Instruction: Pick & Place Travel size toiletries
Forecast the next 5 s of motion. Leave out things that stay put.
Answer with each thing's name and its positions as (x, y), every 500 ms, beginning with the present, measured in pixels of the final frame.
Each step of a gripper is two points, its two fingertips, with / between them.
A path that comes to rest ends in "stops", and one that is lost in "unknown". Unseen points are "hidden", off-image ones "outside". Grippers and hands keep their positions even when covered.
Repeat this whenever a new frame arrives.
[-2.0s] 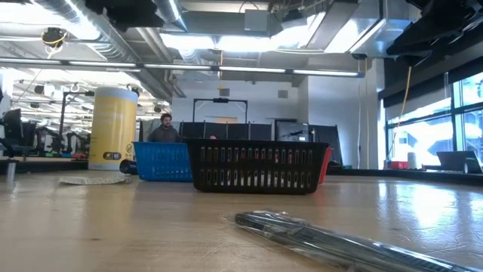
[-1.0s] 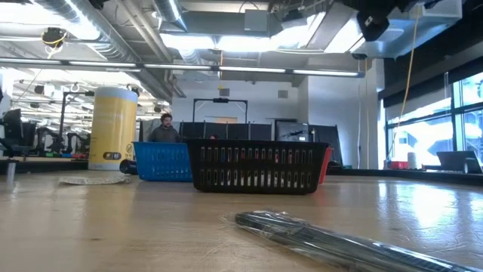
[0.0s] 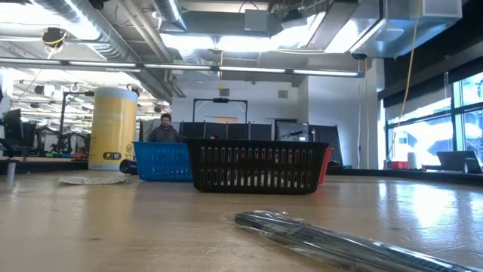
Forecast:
black comb in clear wrapper: (362, 249) (362, 249) (364, 247) (365, 246) (366, 245) (353, 232) (346, 228) (345, 230) (347, 230) (347, 230) (339, 225)
robot's left gripper: outside outside outside outside outside outside outside outside outside (153, 17)/outside (161, 32)/(132, 3)
robot's right gripper: outside outside outside outside outside (481, 215)/(481, 215) (470, 239)/(470, 239) outside outside outside (454, 205)/(454, 205)

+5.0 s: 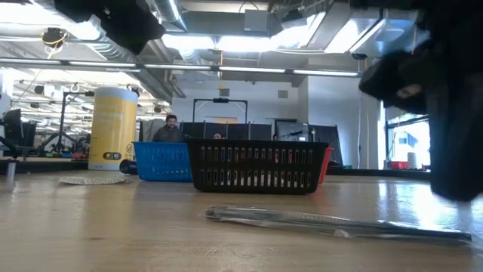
black comb in clear wrapper: (339, 225) (339, 225) (343, 228) (341, 227) (340, 226) (343, 222) (345, 219) (346, 218) (346, 219) (346, 219) (347, 223)
robot's left gripper: (161, 32)/(132, 3) (162, 30)/(133, 1) (162, 30)/(132, 0) (162, 30)/(132, 0) (162, 30)/outside (162, 30)/outside (157, 55)/(137, 16) (183, 115)/(182, 59) (181, 135)/(179, 74) (169, 192)/(178, 159) (209, 230)/(224, 194)
robot's right gripper: (454, 205)/(454, 205) (423, 194)/(423, 194) (449, 245)/(449, 245) (447, 201)/(447, 201) (466, 209)/(466, 209) outside outside outside outside outside outside

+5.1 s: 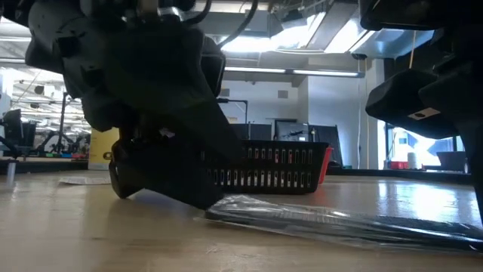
black comb in clear wrapper: (348, 224) (348, 224) (348, 221) (346, 212) (338, 195) (329, 174) (308, 142) (245, 70) (189, 100) (185, 136) (187, 141)
robot's left gripper: (204, 236)/(219, 204) (197, 242)/(213, 214) (204, 239)/(215, 218) (206, 236)/(215, 215) (219, 215)/(221, 210) (222, 211)/(223, 210) (226, 109)/(226, 108) (201, 58)/(201, 57) (167, 92)/(167, 92) (154, 118)/(154, 118) (156, 121)/(157, 121)
robot's right gripper: outside outside outside outside outside outside outside outside outside/(466, 170) (465, 163)/(454, 163) (464, 163)/(448, 162)

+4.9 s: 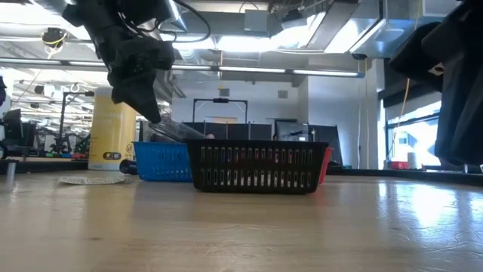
black comb in clear wrapper: (186, 138) (188, 157) (189, 165) stops
robot's left gripper: (157, 121)/(157, 121) (157, 122)/(159, 118) (158, 103)/(160, 96) (151, 28)/(148, 16) outside (119, 21)/(104, 4) (122, 14)/(110, 0) stops
robot's right gripper: (463, 163)/(449, 162) (466, 163)/(447, 162) (460, 163)/(451, 162) (450, 157)/(444, 157) (429, 170)/(428, 170) (417, 86)/(417, 86) (377, 7)/(376, 7) (389, 24)/(387, 26) (433, 42)/(432, 42) outside outside

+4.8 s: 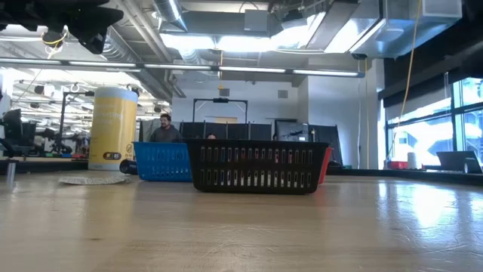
robot's right gripper: outside outside outside outside outside outside outside outside outside outside/(481, 140) (474, 111)/(466, 115)

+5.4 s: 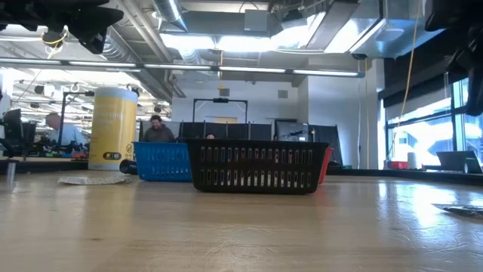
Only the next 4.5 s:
robot's right gripper: outside/(473, 115) outside outside outside outside outside outside outside outside outside

